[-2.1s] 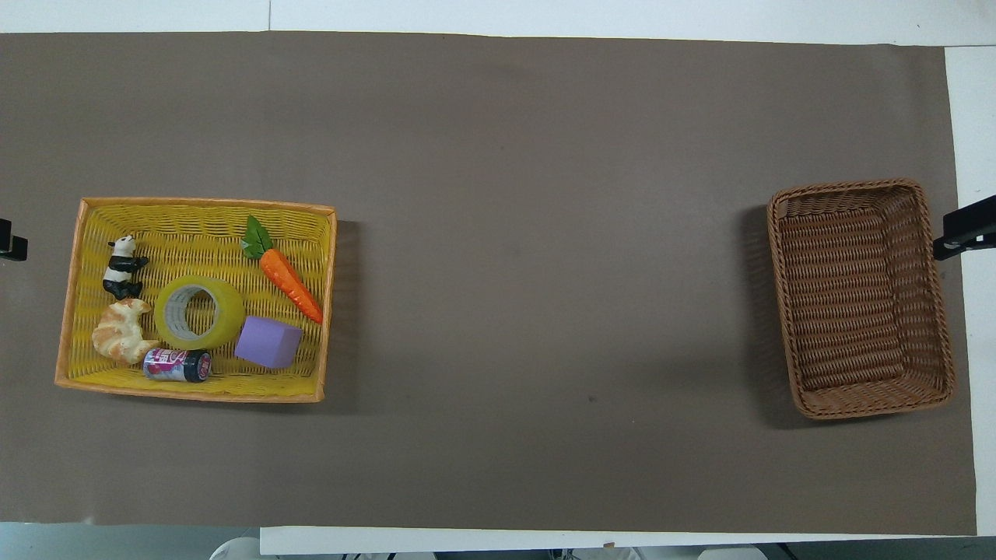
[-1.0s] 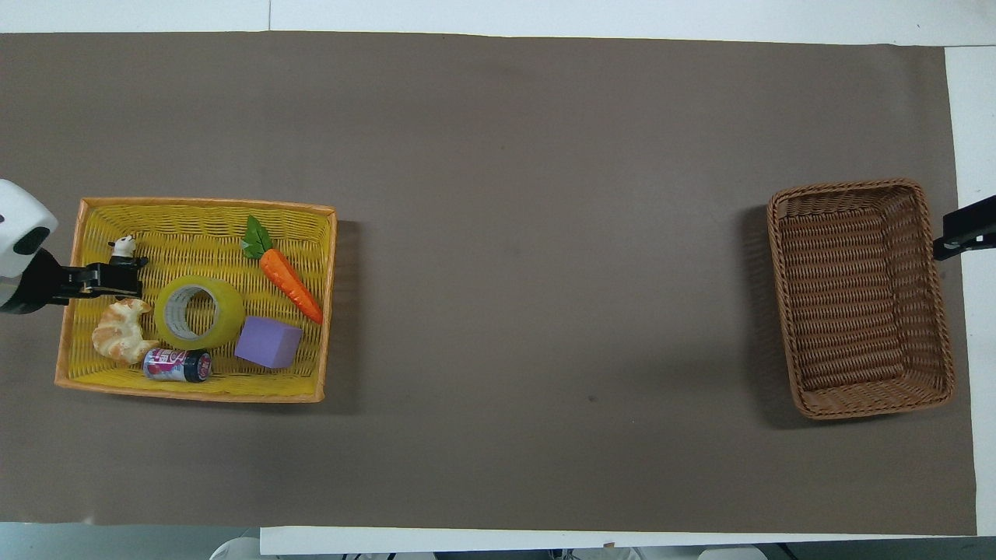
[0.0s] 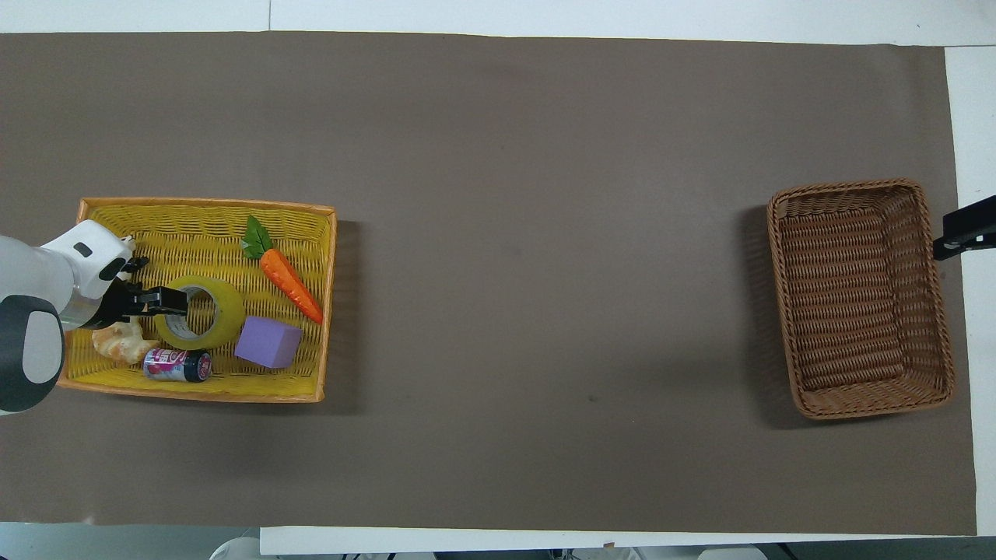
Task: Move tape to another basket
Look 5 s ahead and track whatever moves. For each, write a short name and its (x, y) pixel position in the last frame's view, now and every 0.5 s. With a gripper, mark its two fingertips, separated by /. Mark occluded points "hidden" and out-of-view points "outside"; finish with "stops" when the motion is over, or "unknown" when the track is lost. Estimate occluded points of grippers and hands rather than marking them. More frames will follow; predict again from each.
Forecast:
yellow tape roll: (199, 313) (199, 313) (199, 313) (192, 299) (184, 237) (319, 217) (411, 235) (422, 236) stops
robot's left gripper: (177, 307)/(122, 315) (192, 318)/(143, 324) (197, 319)/(152, 325) (171, 311)/(159, 313) (161, 239)/(147, 242) (306, 225)/(294, 228) (398, 241)/(385, 242) stops
robot's right gripper: outside/(940, 251) outside/(940, 251) outside/(940, 251) outside/(940, 251) outside/(940, 251) outside/(940, 251) (955, 255)/(886, 258) (792, 258)/(764, 256) (593, 220)/(562, 215) (498, 230)/(455, 215) (482, 234)/(438, 217)

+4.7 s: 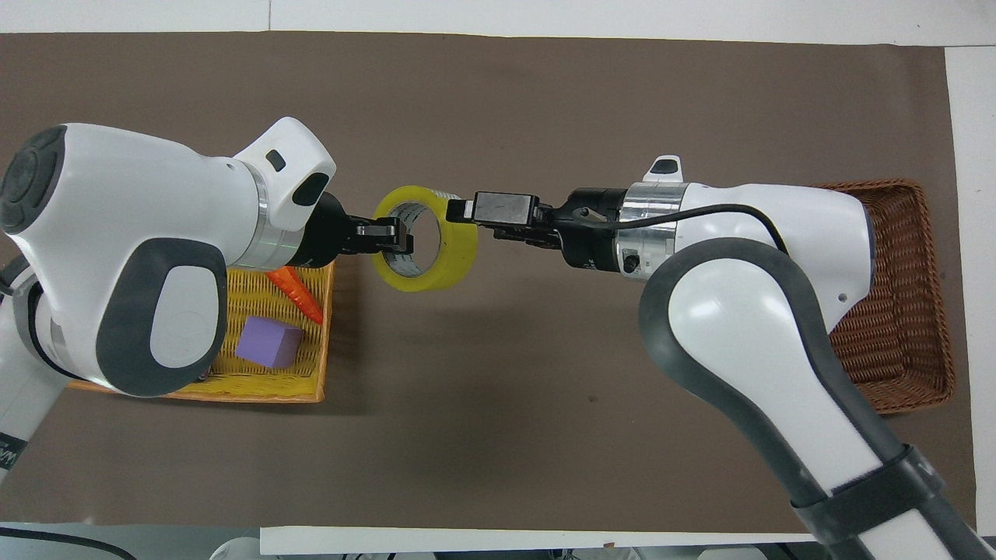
yellow tape roll: (426, 238) (426, 239) (426, 240) (423, 240) (455, 241) (595, 239) (768, 264) (856, 303) (849, 305) stops
robot's left gripper: (405, 242)/(392, 243) (406, 242)/(393, 243) (406, 242)/(393, 243) (403, 244)/(390, 245) (419, 236)/(374, 245) (333, 208)/(262, 224) (139, 202)/(68, 216) (40, 215)/outside (60, 222)/outside (41, 239)/outside (47, 240)/outside
robot's right gripper: (496, 227)/(453, 211) (481, 234)/(436, 218) (473, 234)/(436, 220) (464, 233)/(437, 224) (469, 238)/(443, 229) (634, 221)/(619, 211) (830, 263)/(828, 257) (887, 296)/(886, 294) (875, 300)/(873, 300) (870, 304)/(865, 304) (867, 306)/(863, 308)

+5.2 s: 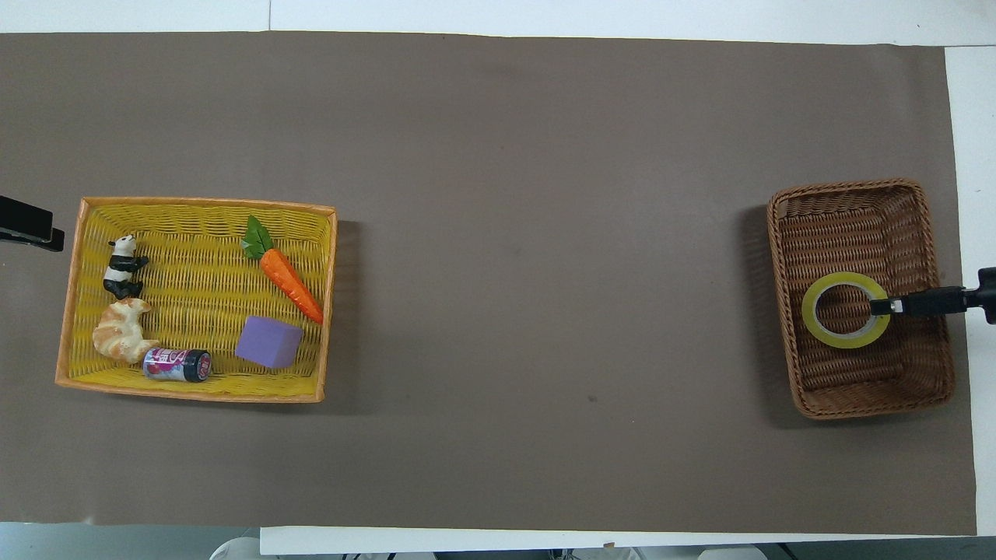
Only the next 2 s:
robot's right gripper: (873, 304)/(866, 306) (921, 286)/(899, 297) (982, 241)/(926, 257) (987, 275)/(911, 271) (989, 246)/(904, 245)

